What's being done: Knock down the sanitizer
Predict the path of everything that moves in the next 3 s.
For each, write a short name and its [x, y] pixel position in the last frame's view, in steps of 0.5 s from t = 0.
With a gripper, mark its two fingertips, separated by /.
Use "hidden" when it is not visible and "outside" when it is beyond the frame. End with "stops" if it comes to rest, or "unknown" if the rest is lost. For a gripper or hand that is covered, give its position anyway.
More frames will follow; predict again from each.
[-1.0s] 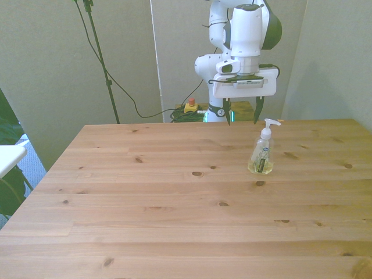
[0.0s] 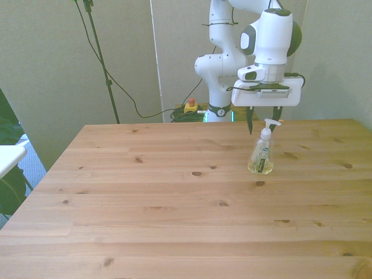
clear sanitizer pump bottle: [262, 152] [262, 152] [263, 155] [257, 195] stops
robot gripper: [251, 134]/[270, 134] [261, 141]/[270, 141] [266, 150]/[269, 151] [264, 163]/[266, 163] [261, 169]/[263, 170] [259, 166]/[267, 167] [252, 153]/[271, 155]

